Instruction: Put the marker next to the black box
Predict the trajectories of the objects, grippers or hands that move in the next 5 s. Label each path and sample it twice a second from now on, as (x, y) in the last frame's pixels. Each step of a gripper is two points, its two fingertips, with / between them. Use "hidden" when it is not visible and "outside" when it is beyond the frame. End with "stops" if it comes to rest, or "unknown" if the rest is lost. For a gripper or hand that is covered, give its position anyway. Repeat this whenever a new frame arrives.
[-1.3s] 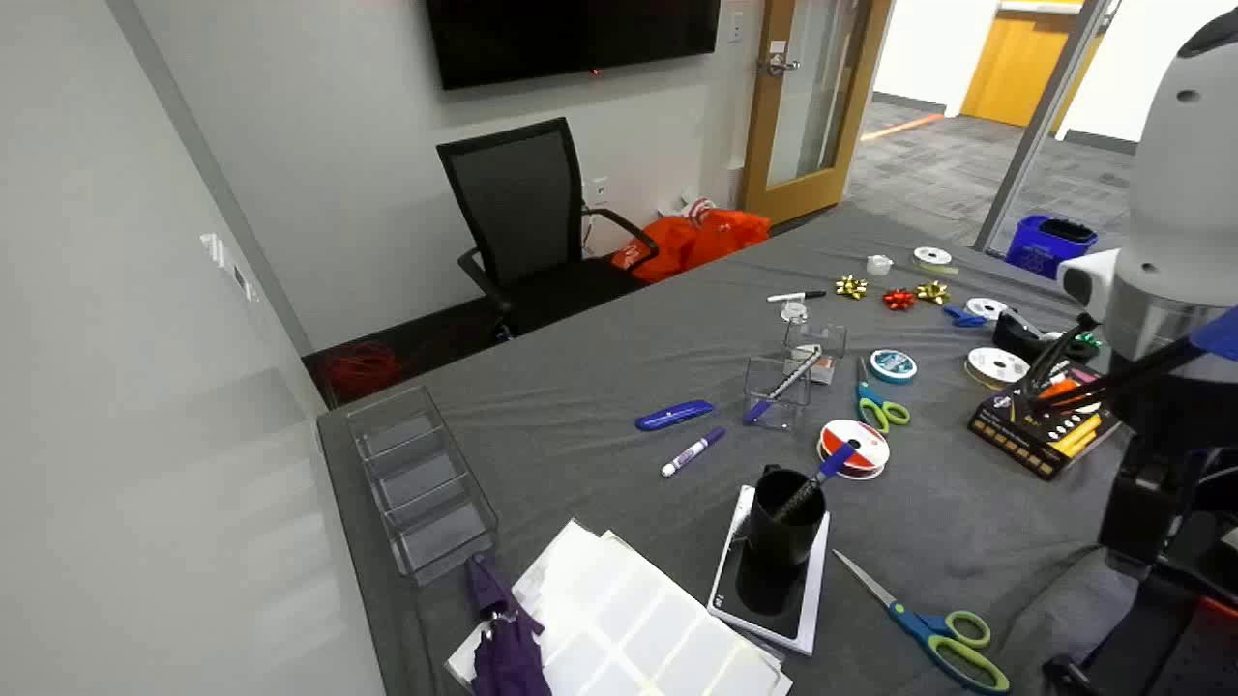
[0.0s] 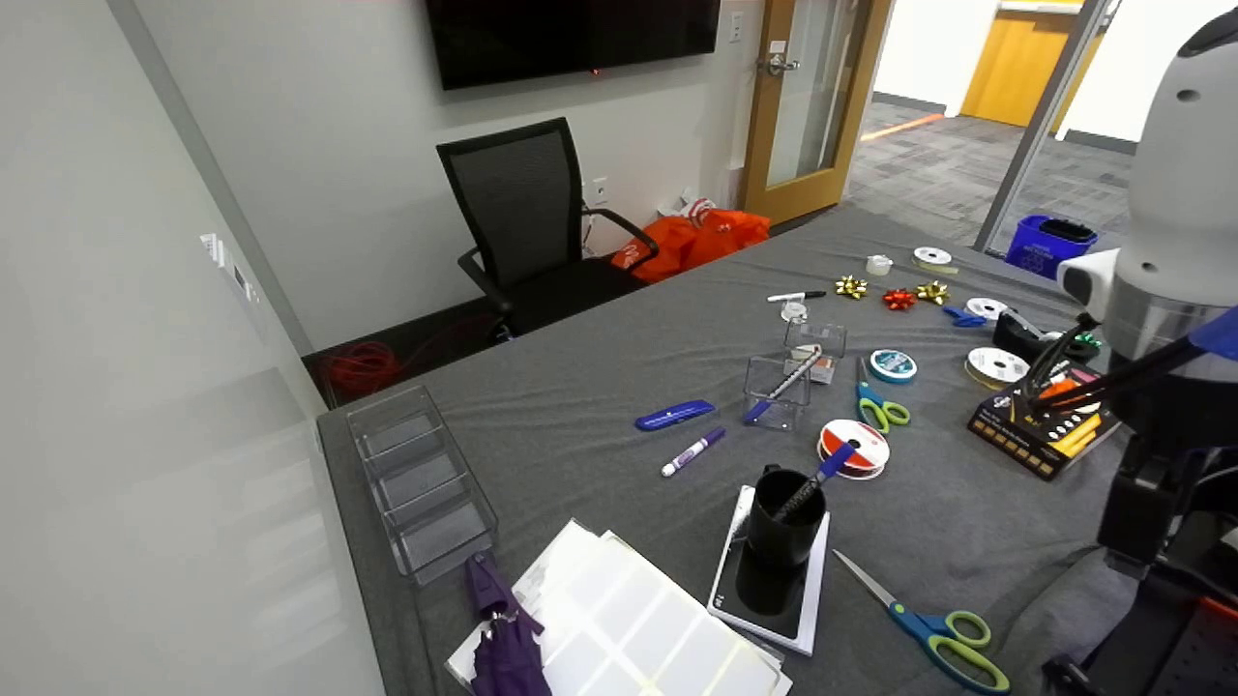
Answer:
gripper: (1155, 483)/(1122, 558) (1073, 422)/(1008, 460) (963, 365)/(881, 365) (876, 343)/(804, 323) (864, 332)/(795, 311) (859, 346)/(797, 322) (817, 361)/(788, 345) (804, 368)/(782, 353) (804, 375)/(787, 364) stops

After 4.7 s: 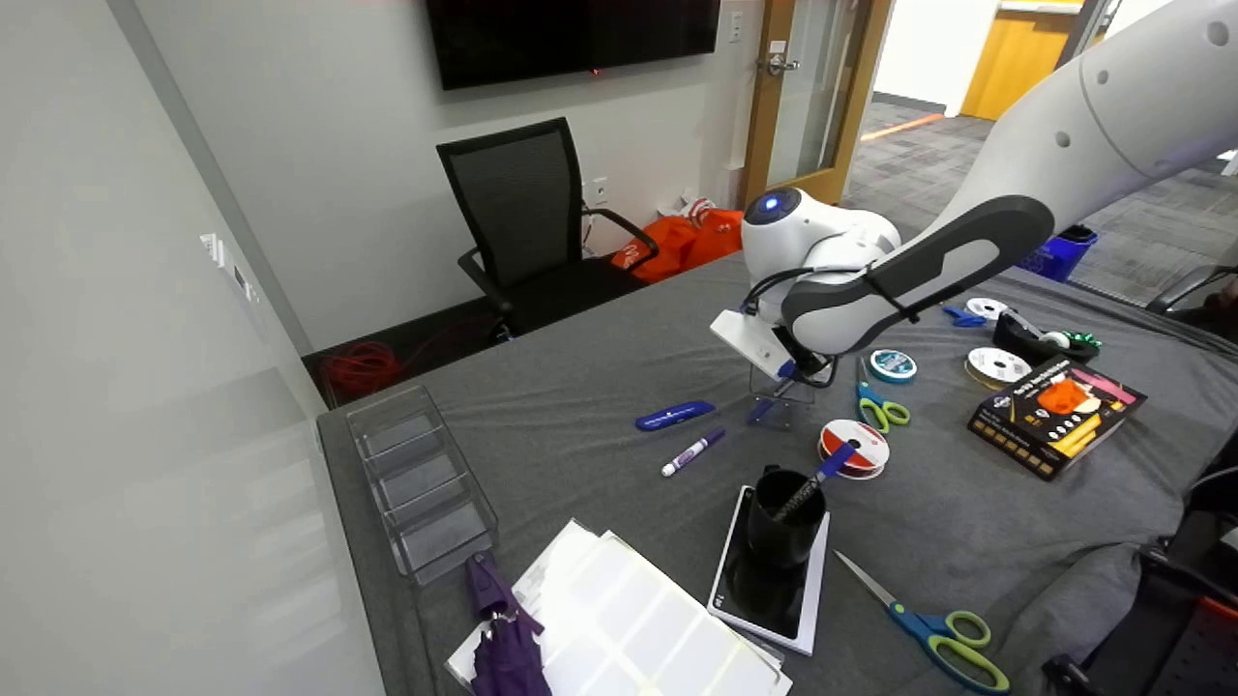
blue-capped marker: (783, 387) (783, 386) (783, 382) (790, 377) (814, 376) (838, 375) (896, 389) (957, 403) (980, 407) (975, 432) (973, 438)
gripper: (801, 376)/(794, 371) (803, 375)/(796, 370) (804, 373)/(797, 368) (793, 363)/(786, 357) (794, 342)/(786, 337) (852, 353)/(842, 350) (920, 366)/(907, 364) (960, 374)/(948, 374) (977, 372)/(965, 374) (988, 377)/(970, 381) (1002, 375)/(948, 386)

